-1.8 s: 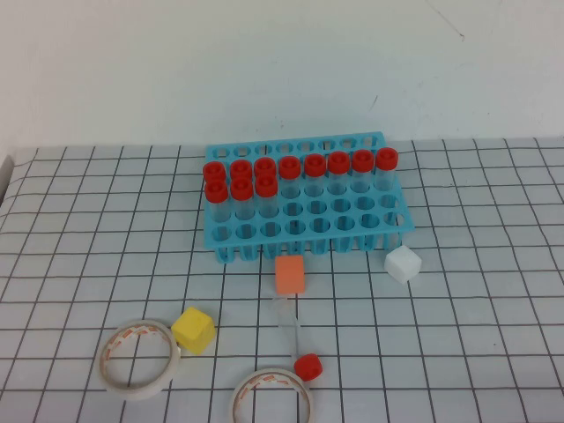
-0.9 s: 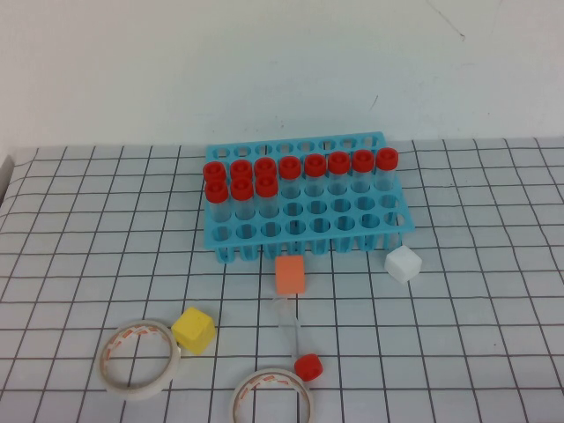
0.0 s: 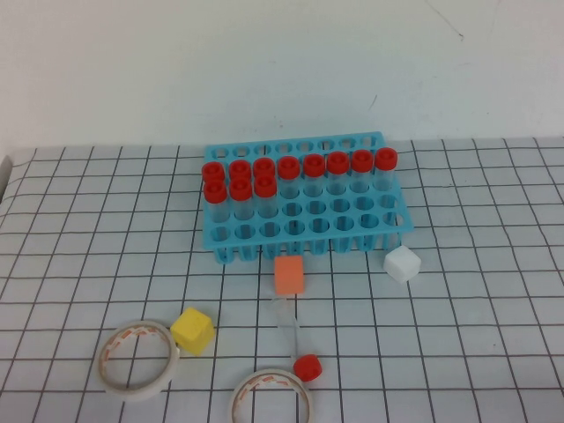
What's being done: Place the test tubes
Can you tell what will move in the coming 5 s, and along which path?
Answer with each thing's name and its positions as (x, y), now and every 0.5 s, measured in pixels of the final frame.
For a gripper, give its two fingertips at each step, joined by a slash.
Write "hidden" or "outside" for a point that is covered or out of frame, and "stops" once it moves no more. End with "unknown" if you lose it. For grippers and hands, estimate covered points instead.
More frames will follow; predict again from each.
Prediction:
clear test tube with red cap: (297, 339) (297, 339) (297, 339) (297, 339) (297, 339) (297, 339) (297, 339) (304, 341) (345, 337) (365, 327) (352, 304)
left gripper: outside outside (200, 296)/(197, 286) (231, 281)/(239, 266) (235, 301)/(266, 276) (267, 335)/(305, 305) (266, 330)/(303, 307) (267, 333)/(288, 312) (299, 363)/(310, 345) (339, 382)/(330, 359) (345, 366)/(324, 337)

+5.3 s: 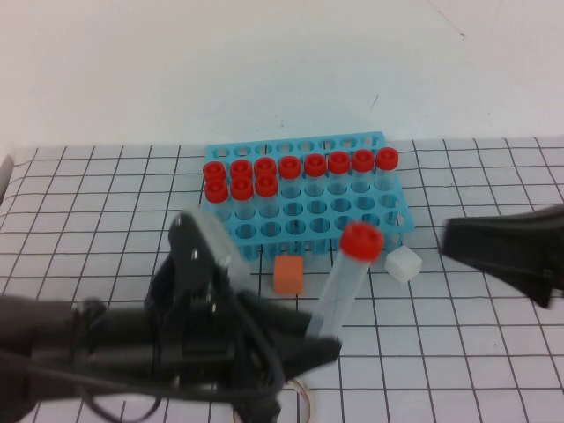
clear test tube with red cap: (342, 286) (345, 247) (344, 245) (344, 245) (344, 245) (344, 245) (343, 244) (444, 148) (467, 128) (463, 134) (444, 162)
left gripper: (340, 348)/(318, 318) (346, 309)/(323, 282) (345, 308)/(321, 281) (345, 307)/(321, 281) (345, 307)/(321, 281) (345, 307)/(321, 280) (350, 317)/(316, 273) (206, 261)/(186, 237) (114, 298)/(99, 285) (44, 363)/(32, 356) (80, 387)/(69, 379)
right gripper: (441, 245)/(447, 226) (390, 214)/(414, 183) (364, 226)/(385, 195) (345, 222)/(363, 194) (326, 218)/(340, 193) (308, 214)/(318, 192) (308, 214)/(318, 191) (408, 115)/(431, 91) (430, 97)/(455, 72) (426, 105)/(449, 78) (409, 133)/(432, 109)

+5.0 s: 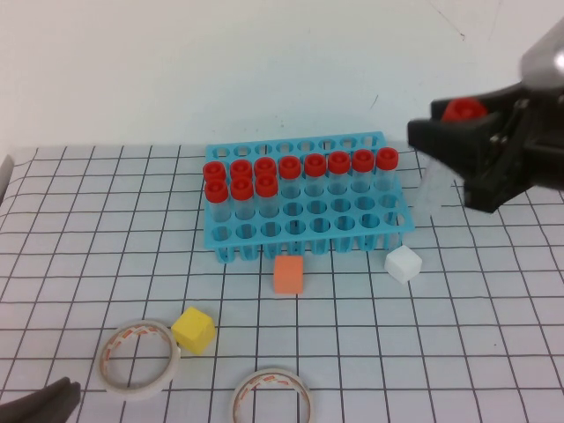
clear test tube with red cap: (444, 162) (420, 168) (420, 123) (351, 123) (295, 171) (293, 189) (293, 187) (293, 185) (293, 192) (293, 201) (293, 203)
left gripper: (80, 387)/(69, 379) (87, 393)/(76, 384) (94, 399)/(85, 391) (99, 404)/(89, 396) (107, 411)/(96, 404) (107, 411)/(96, 404) (107, 411)/(96, 404) (107, 411)/(96, 404) (109, 413)/(99, 406) (114, 418)/(104, 411) (116, 420)/(106, 412)
right gripper: (409, 133)/(432, 109) (383, 142)/(405, 121) (395, 106)/(394, 90) (327, 115)/(331, 93) (271, 152)/(279, 145) (268, 167)/(281, 160) (265, 164)/(279, 158) (267, 165)/(281, 158) (266, 170)/(281, 163) (262, 175)/(282, 167) (272, 145)/(292, 132)

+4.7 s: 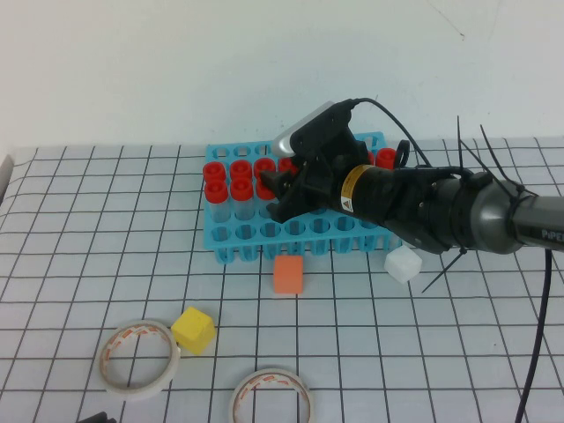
right gripper: (260, 177)/(284, 167) (280, 123)/(298, 109) (388, 119)/(397, 105) outside outside outside outside outside outside outside outside

